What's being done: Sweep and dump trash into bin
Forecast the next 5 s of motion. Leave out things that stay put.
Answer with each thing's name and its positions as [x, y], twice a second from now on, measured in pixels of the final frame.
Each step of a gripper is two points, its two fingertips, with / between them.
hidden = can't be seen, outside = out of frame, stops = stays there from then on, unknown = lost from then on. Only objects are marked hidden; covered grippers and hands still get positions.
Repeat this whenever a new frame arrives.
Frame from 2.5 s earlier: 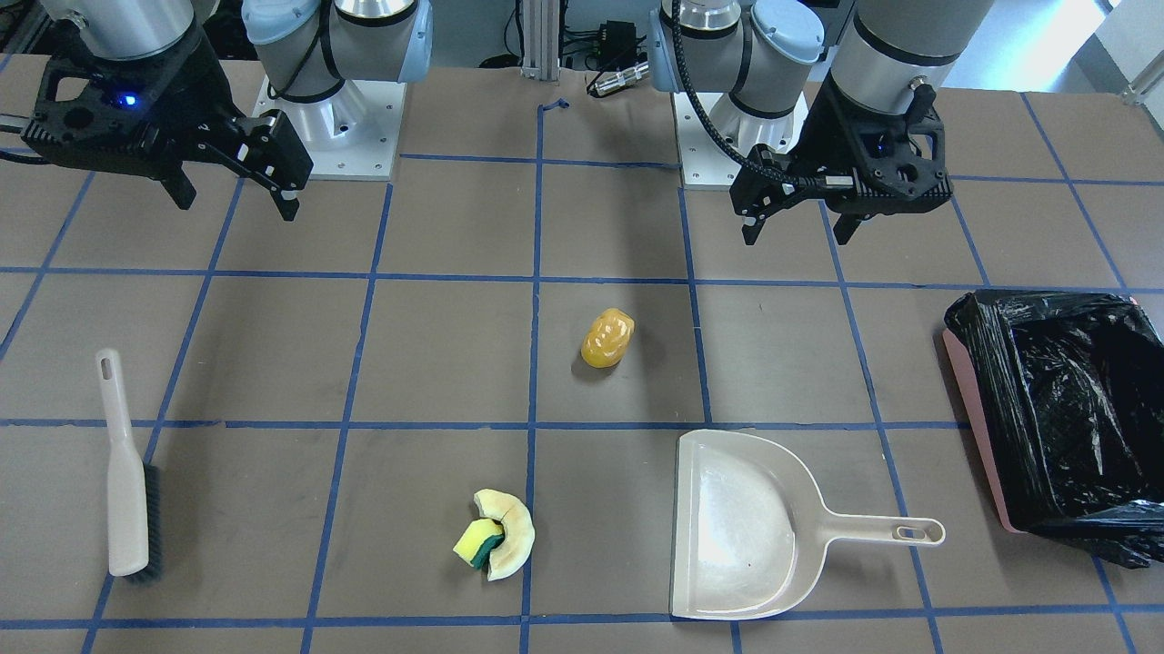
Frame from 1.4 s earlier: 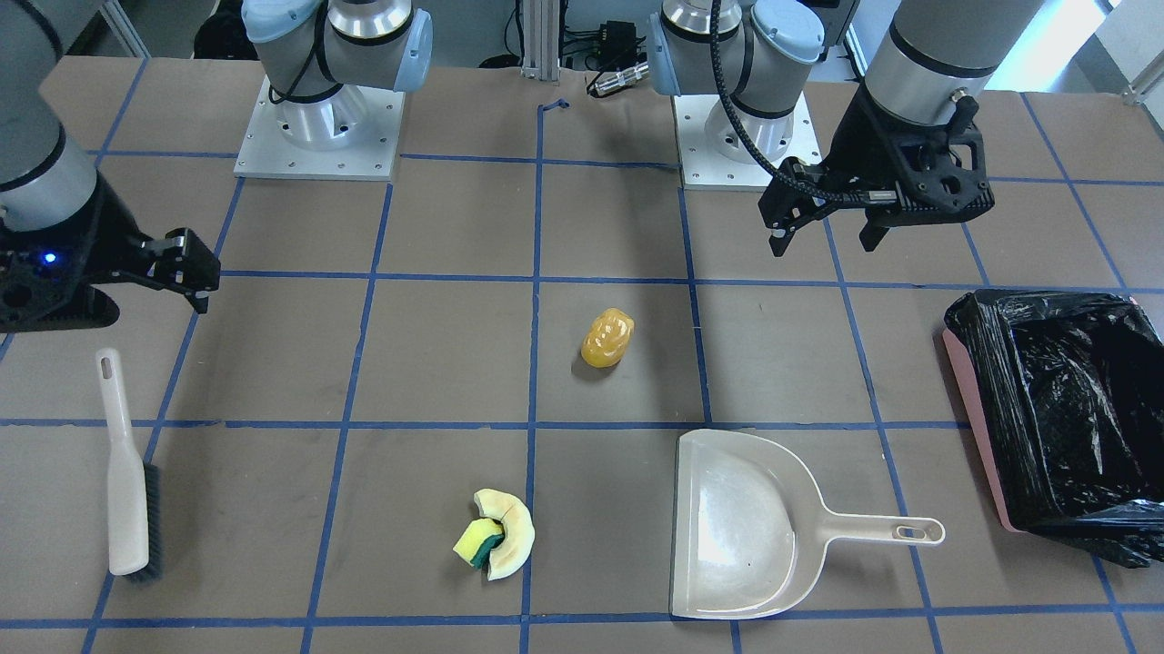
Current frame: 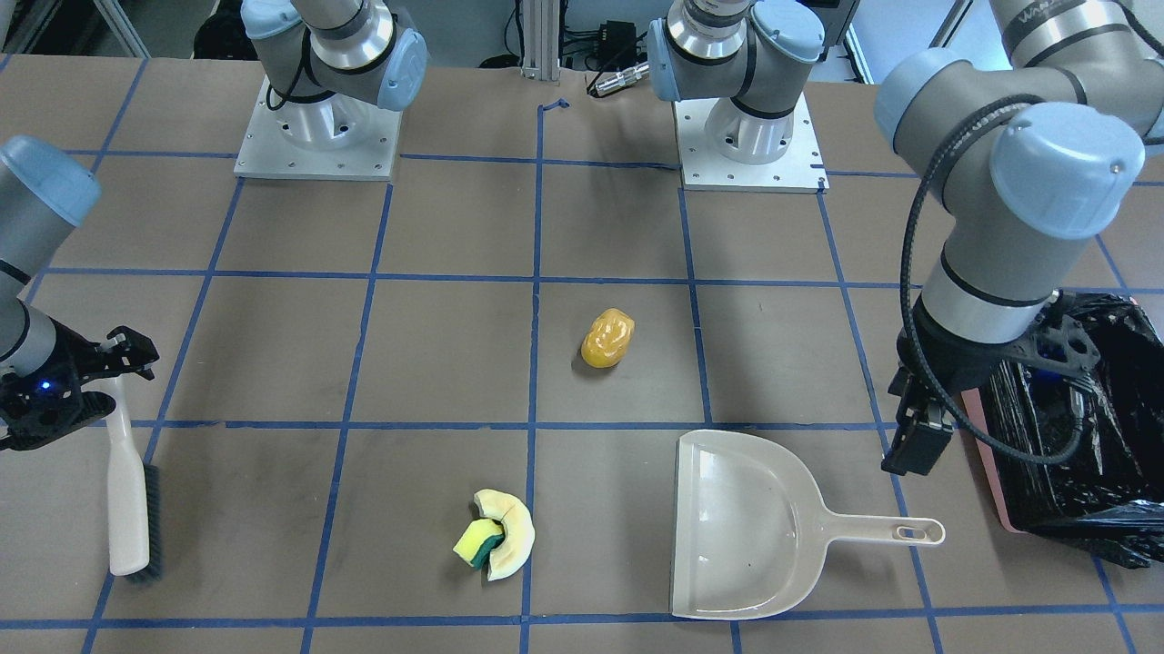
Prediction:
white hand brush: [127, 476] [127, 476] [127, 476] [128, 476] [128, 475] [137, 473] [179, 467] [270, 465] [361, 463] [445, 466] [510, 481]
beige dustpan: [768, 525] [768, 525] [768, 525] [768, 525] [768, 525] [771, 525] [781, 526] [750, 536] [719, 547] [693, 549] [679, 535]
yellow-green sponge: [478, 541] [478, 541] [478, 541] [478, 541] [478, 541] [478, 541] [478, 541] [478, 541] [478, 541] [487, 545] [527, 560]
pale curved fruit slice: [509, 532] [509, 532] [509, 532] [509, 532] [509, 532] [509, 532] [509, 532] [509, 532] [509, 532] [517, 536] [555, 548]
robot's left gripper: [897, 400]/[892, 470] [902, 480]/[914, 559] [889, 501]/[898, 578] [883, 498]/[890, 573] [876, 493]/[881, 565] [871, 505]/[874, 553] [892, 520]/[895, 547] [882, 529]/[888, 557] [824, 529]/[831, 557] [793, 518]/[798, 545] [781, 516]/[784, 544]
robot's right gripper: [149, 375]/[76, 409] [142, 373]/[78, 402] [141, 373]/[87, 397] [133, 378]/[101, 393] [125, 381]/[104, 391] [123, 371]/[99, 376] [200, 353]/[176, 354] [313, 354]/[290, 351] [426, 355]/[406, 350] [488, 366]/[468, 361] [547, 389]/[528, 386]

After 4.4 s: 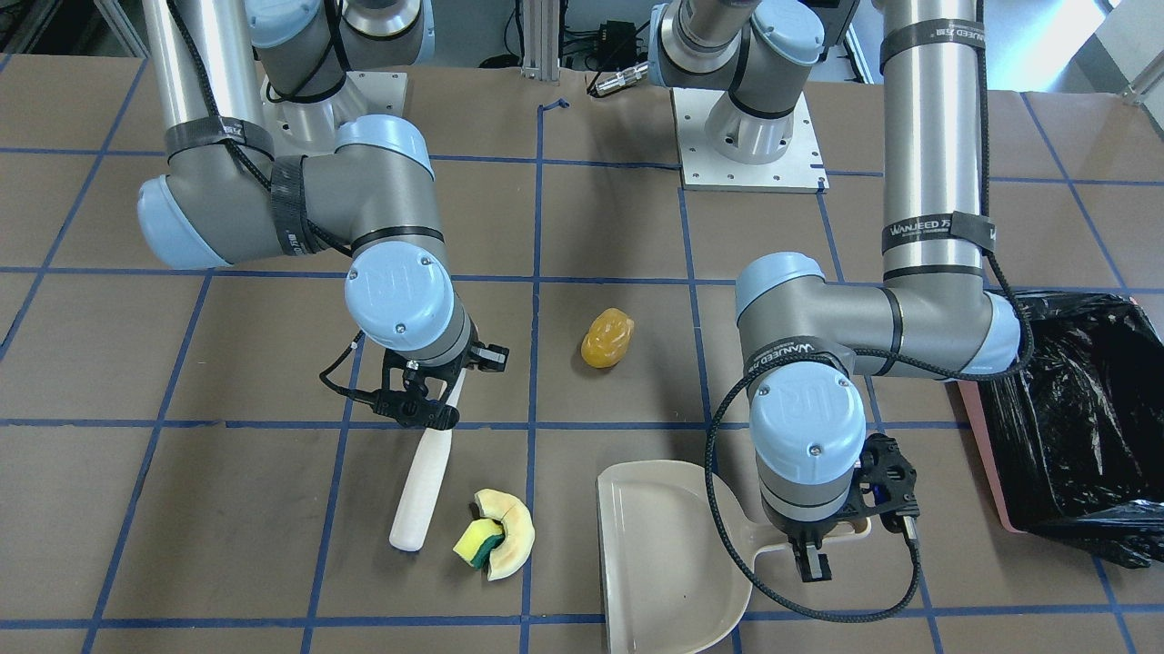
white hand brush: [427, 461] [490, 478] [568, 488] [579, 492] [569, 493] [530, 487] [388, 456] [273, 421] [242, 375] [211, 328] [286, 308]
beige dustpan: [697, 554] [682, 536] [673, 538] [666, 538] [660, 536] [665, 527] [711, 492] [744, 454] [736, 407] [728, 361] [726, 353]
yellow-green sponge: [478, 541] [509, 556] [595, 569] [623, 570] [630, 566] [646, 556] [697, 524] [735, 488] [728, 440] [721, 392] [718, 384]
pale curved fruit slice: [509, 532] [538, 545] [618, 554] [647, 551] [655, 545] [672, 533] [717, 500] [749, 465] [741, 418] [733, 371] [731, 364]
robot's left gripper: [798, 523]/[805, 551] [783, 513]/[786, 540] [778, 522]/[781, 549] [777, 524]/[780, 551] [770, 523]/[772, 550] [760, 518]/[763, 546] [775, 509]/[778, 537] [855, 443]/[856, 469] [830, 359]/[830, 382] [819, 343]/[820, 363] [814, 345]/[818, 365]
robot's right gripper: [473, 361]/[454, 356] [528, 384]/[509, 380] [596, 389]/[577, 387] [616, 380]/[597, 382] [608, 383]/[589, 387] [541, 379]/[520, 382] [421, 369]/[399, 369] [300, 294]/[275, 292] [255, 223]/[229, 222] [221, 228]/[197, 227] [314, 187]/[294, 185]

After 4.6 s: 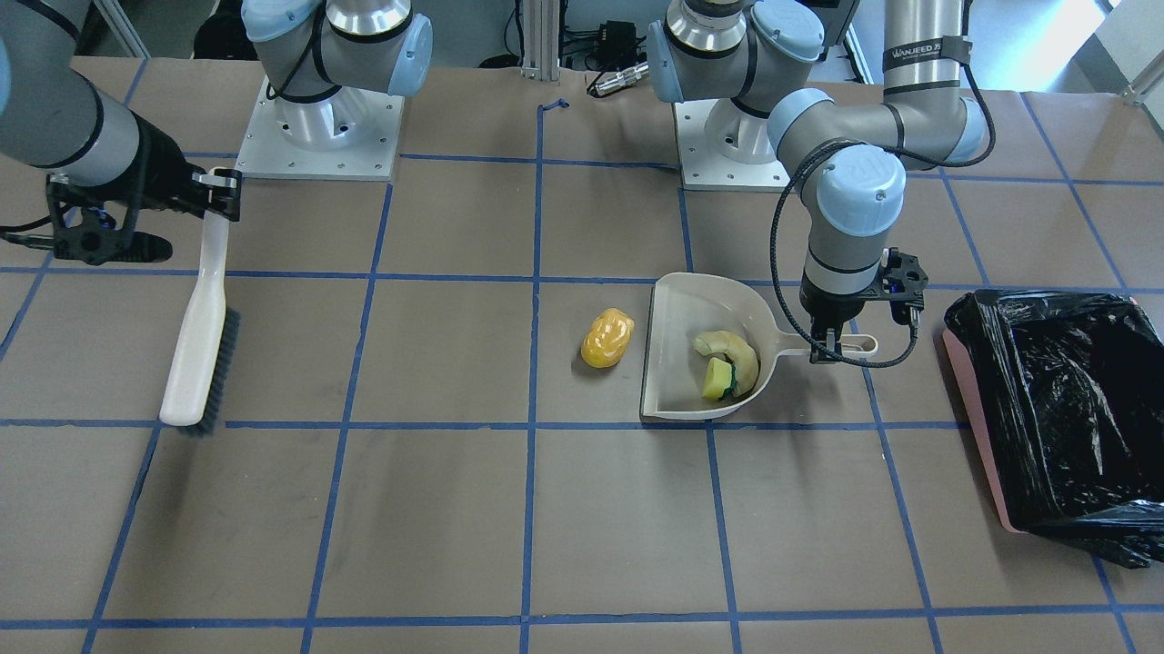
white hand brush: [202, 314] [321, 305] [440, 296] [531, 298] [588, 315] [645, 331] [651, 345] [590, 358] [513, 372] [437, 386] [340, 418]
beige dustpan: [726, 347] [726, 356] [726, 364] [725, 369] [725, 369] [724, 369] [722, 370] [713, 365] [702, 359] [691, 352] [774, 356]
orange-yellow potato: [607, 338] [607, 338] [607, 338] [622, 340] [652, 344] [682, 348] [687, 350] [677, 344] [664, 335] [651, 326] [734, 328]
yellow-green sponge: [718, 378] [718, 387] [718, 397] [718, 401] [717, 401] [717, 401] [712, 400] [704, 396] [694, 391] [685, 387] [773, 389]
pale curved fruit slice: [731, 358] [731, 366] [731, 375] [731, 380] [732, 380] [733, 380] [731, 378] [723, 373] [713, 367] [703, 361] [787, 362]
robot's left gripper: [817, 342]/[818, 362] [816, 347]/[820, 367] [817, 350]/[821, 370] [818, 352]/[820, 372] [817, 353]/[819, 373] [815, 355]/[818, 375] [813, 356]/[815, 376] [794, 365]/[797, 385] [789, 362]/[791, 382] [784, 348]/[785, 370] [825, 365]/[828, 390]
robot's right gripper: [237, 214]/[214, 214] [357, 187]/[337, 185] [486, 201]/[467, 198] [574, 203]/[556, 200] [622, 224]/[605, 222] [673, 245]/[657, 244] [683, 251]/[666, 251] [651, 255]/[633, 253] [613, 255]/[594, 253] [507, 266]/[486, 263] [343, 313]/[321, 311]

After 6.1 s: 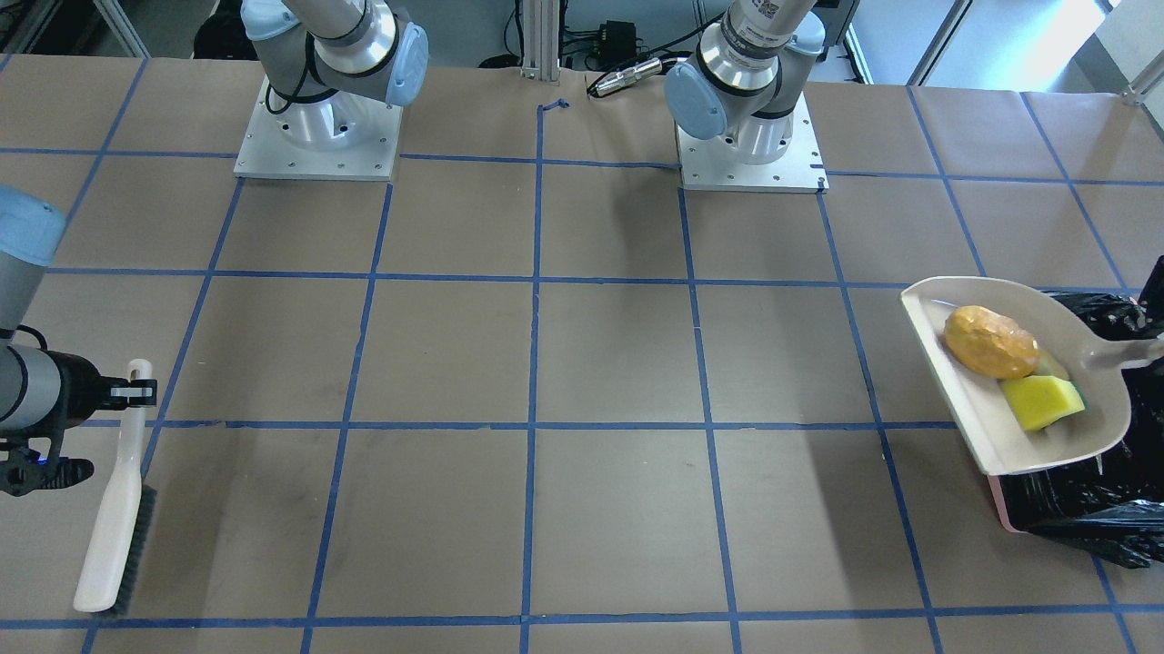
beige dustpan: [1029, 372] [1097, 350] [1124, 369] [1145, 394] [1157, 418] [1154, 439] [1150, 461] [1108, 471] [1056, 478] [995, 489] [909, 510]
orange-yellow potato: [989, 342] [1069, 319] [1106, 332] [1136, 351] [1141, 370] [1094, 390] [1048, 410] [1039, 414] [1039, 414] [1039, 414] hidden
yellow-green sponge: [1042, 401] [1112, 376] hidden hidden hidden hidden [1062, 431] hidden hidden hidden hidden
pale curved fruit slice: [1044, 369] [1118, 348] hidden hidden hidden hidden [1073, 403] stops
robot's left gripper: [1130, 350]/[1146, 374] outside outside outside outside outside outside outside outside [1157, 517]/[1156, 544] [1007, 512]/[1013, 541]
robot's right gripper: [154, 397]/[132, 398] [162, 397]/[141, 397] [165, 396]/[144, 396] [166, 398]/[145, 398] [167, 415]/[118, 414] [151, 421]/[80, 418] [57, 394]/outside [58, 298]/outside [234, 245]/[126, 235] [294, 239]/[193, 231] [296, 240]/[196, 232]

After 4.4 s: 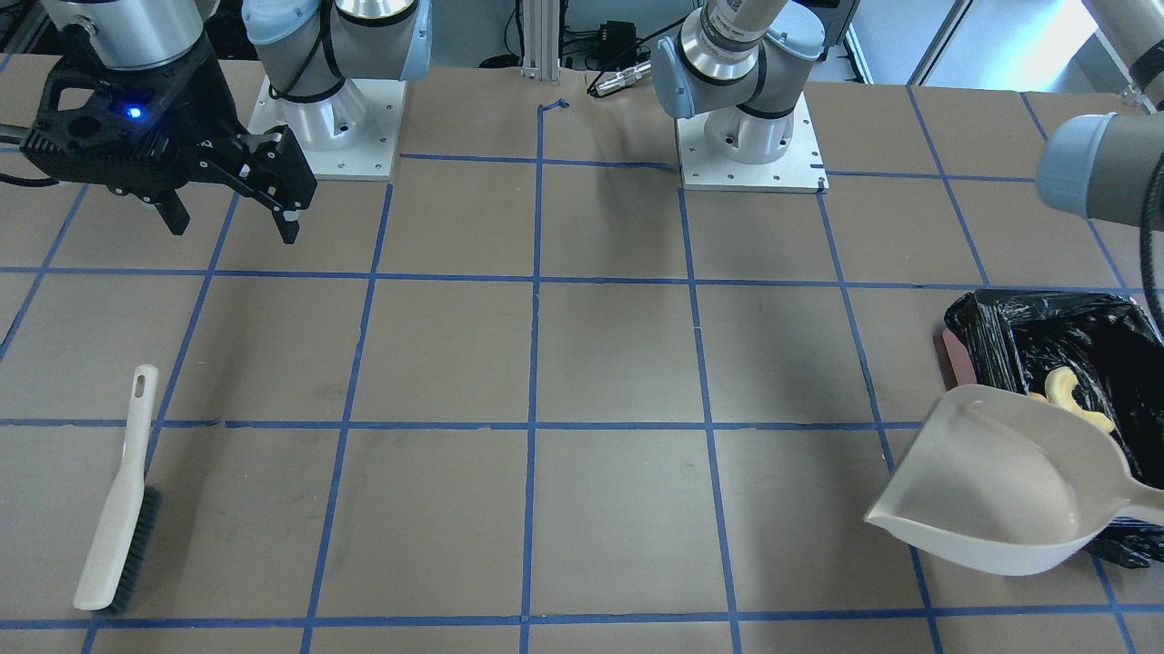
beige dustpan: [1018, 483] [932, 504] [846, 525] [792, 542] [776, 553] [768, 542] [764, 531] [763, 523] stops
robot's left gripper: outside [1039, 511]/[1044, 540] [942, 521]/[947, 549] [899, 538]/[903, 565] [882, 538]/[888, 565] [874, 526]/[879, 553] [869, 517]/[874, 544] [861, 506]/[865, 532] [864, 504]/[869, 530] [866, 495]/[874, 539] [879, 491]/[885, 541]

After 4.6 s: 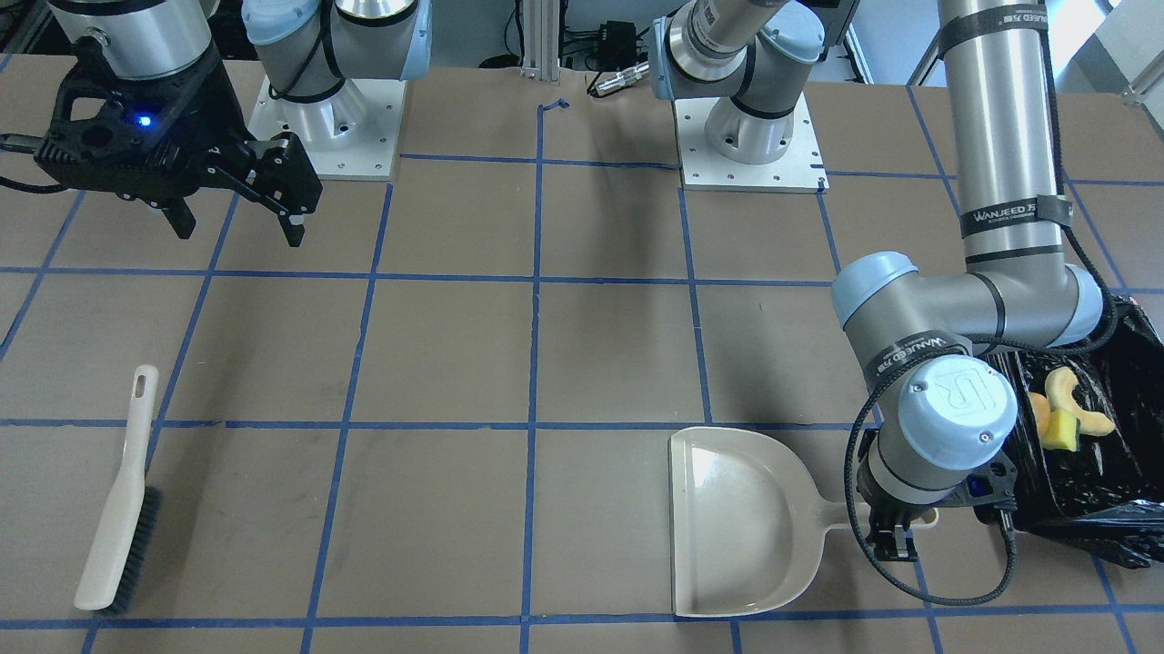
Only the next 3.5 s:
robot's left gripper: [867, 495]/[874, 540] [892, 489]/[892, 539] [969, 461]/[929, 504] [912, 395]/[832, 419] [826, 330]/[740, 333] [840, 258]/[750, 242] [826, 233]/[740, 214] [824, 231]/[738, 219]

